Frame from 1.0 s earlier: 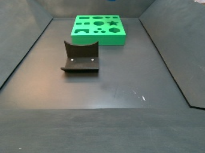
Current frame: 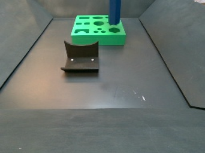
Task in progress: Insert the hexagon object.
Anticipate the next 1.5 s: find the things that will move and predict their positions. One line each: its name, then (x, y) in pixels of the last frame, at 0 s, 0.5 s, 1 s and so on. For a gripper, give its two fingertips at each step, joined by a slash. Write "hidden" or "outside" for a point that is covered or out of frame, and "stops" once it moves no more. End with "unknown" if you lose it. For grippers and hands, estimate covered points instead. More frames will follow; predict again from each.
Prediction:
blue hexagonal peg: (115, 6) (115, 12) (116, 15) (115, 20)
robot gripper: outside (109, 1)/(123, 2) (109, 5)/(124, 6) (108, 12)/(123, 14)

